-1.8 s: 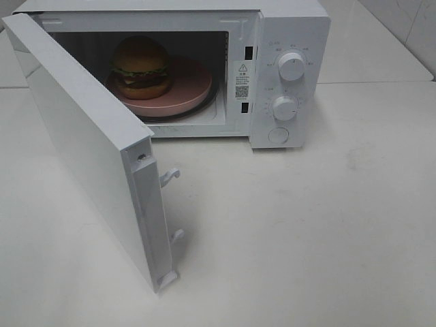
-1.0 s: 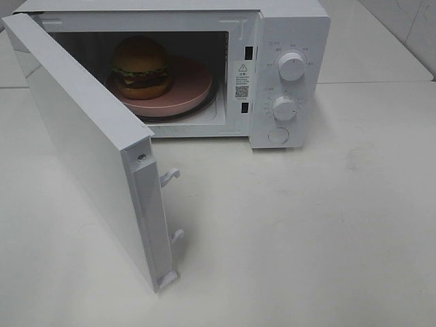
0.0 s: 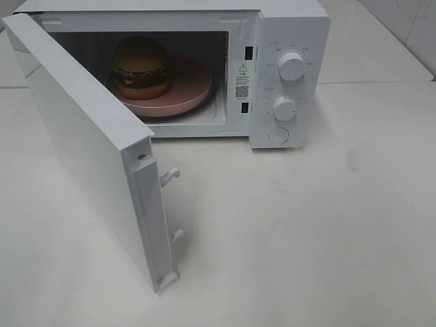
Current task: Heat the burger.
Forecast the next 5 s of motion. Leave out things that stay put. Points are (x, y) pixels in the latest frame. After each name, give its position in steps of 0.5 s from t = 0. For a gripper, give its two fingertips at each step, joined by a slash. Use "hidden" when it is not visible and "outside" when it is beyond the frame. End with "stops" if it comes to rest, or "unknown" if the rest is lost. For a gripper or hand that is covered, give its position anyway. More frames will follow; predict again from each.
white microwave door: (94, 144) (94, 144) (94, 144) (94, 144) (94, 144) (94, 144) (94, 144) (94, 144) (121, 125) (133, 108) (139, 93)
left gripper: outside outside outside outside outside outside outside (11, 98)/(14, 105) (68, 89)/(70, 96) (115, 75)/(117, 82) (156, 61)/(159, 68)

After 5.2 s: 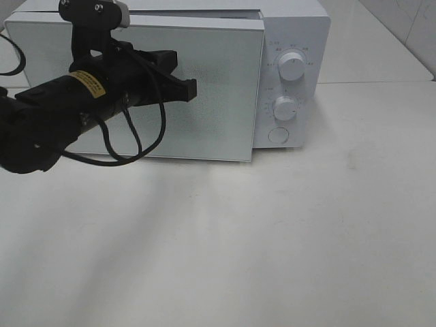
left gripper: (172, 55)/(175, 62) (206, 52)/(209, 59) (208, 55)/(211, 61) (202, 60)/(206, 65) (203, 108)/(211, 112) (166, 133)/(176, 138) outside outside outside outside outside

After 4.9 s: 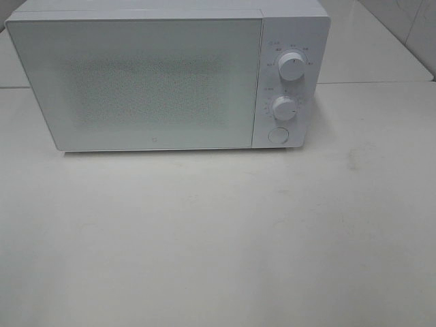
right gripper: outside outside outside outside outside outside outside (379, 63)/(433, 63) (354, 80)/(414, 76) (315, 111)/(375, 109) (287, 121)/(343, 119)

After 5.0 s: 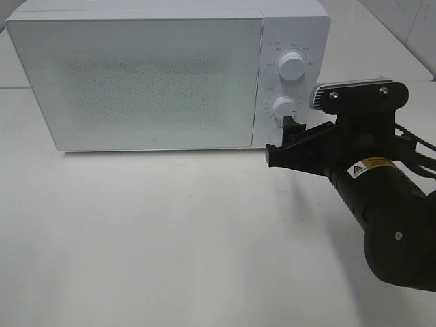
right gripper: (287, 121)/(343, 119) (288, 121)/(343, 120) (280, 114)/(330, 114) (272, 107)/(317, 108) (266, 102)/(306, 104) (269, 103)/(302, 105) (272, 104)/(299, 106) (273, 104)/(296, 108) (274, 102)/(296, 111) (279, 99)/(292, 116) (281, 98)/(288, 118)

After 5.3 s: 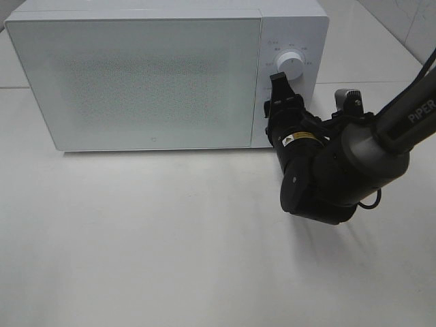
right gripper: (283, 97)/(285, 119) (284, 97)/(284, 119) (284, 97)/(284, 119) (285, 97)/(282, 119) (286, 97)/(281, 118) (287, 97)/(280, 118) (274, 92)/(271, 127) (273, 90)/(277, 129) (261, 104)/(279, 121) (277, 132)/(295, 117) (323, 163)/(335, 151)

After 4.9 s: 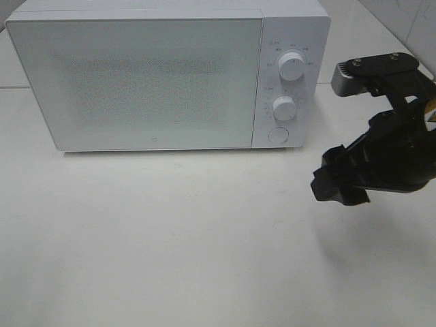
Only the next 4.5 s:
right gripper: (323, 163)/(335, 151) outside outside outside outside outside outside outside (415, 72)/(420, 60) (395, 96)/(401, 84)

